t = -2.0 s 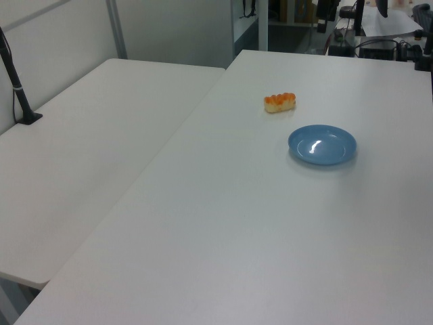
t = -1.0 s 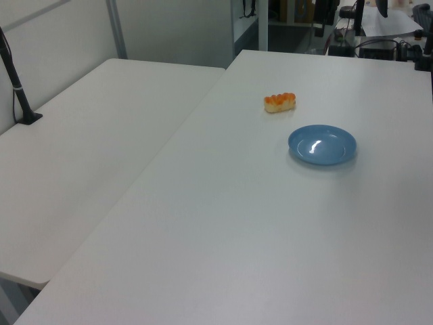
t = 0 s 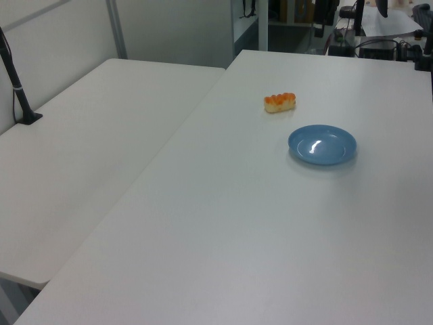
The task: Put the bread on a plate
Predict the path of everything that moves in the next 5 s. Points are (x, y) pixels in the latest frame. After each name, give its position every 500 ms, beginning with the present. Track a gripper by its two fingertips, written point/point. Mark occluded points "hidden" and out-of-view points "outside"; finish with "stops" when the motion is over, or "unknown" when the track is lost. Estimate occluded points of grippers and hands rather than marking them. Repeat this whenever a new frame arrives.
gripper: (329, 25)/(319, 37) (329, 26)/(319, 37) (328, 26)/(319, 38) (328, 26)/(319, 38) (325, 25)/(315, 37) (323, 25)/(320, 37) (312, 34)/(316, 48) (299, 51)/(304, 65) (293, 72)/(298, 87) (278, 84)/(283, 99) (276, 91)/(281, 106)

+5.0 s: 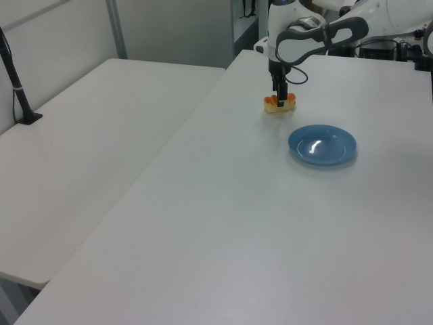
orange-topped bread loaf: (280, 103) (280, 103) (280, 103) (280, 99) (282, 87) (291, 66) (317, 54) (318, 90) (320, 119) (321, 136) (322, 140)
gripper: (276, 91)/(281, 106) (279, 92)/(283, 106) (280, 98)/(282, 106) (281, 100)/(282, 104) (281, 82)/(282, 86) (290, 64)/(291, 67) (317, 53)/(317, 56) (319, 88)/(318, 91) (320, 119)/(319, 123) (321, 135)/(320, 139) (323, 127)/(319, 141)

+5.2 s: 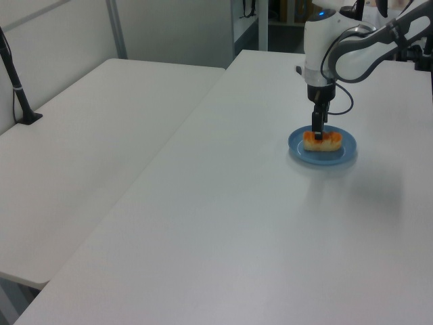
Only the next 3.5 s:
gripper: (324, 123)/(319, 139) (326, 57)/(317, 69) (325, 22)/(313, 32) (319, 25)/(307, 36) (323, 16)/(311, 26) (331, 8)/(317, 18) (332, 10)/(319, 21) (332, 22)/(319, 32)

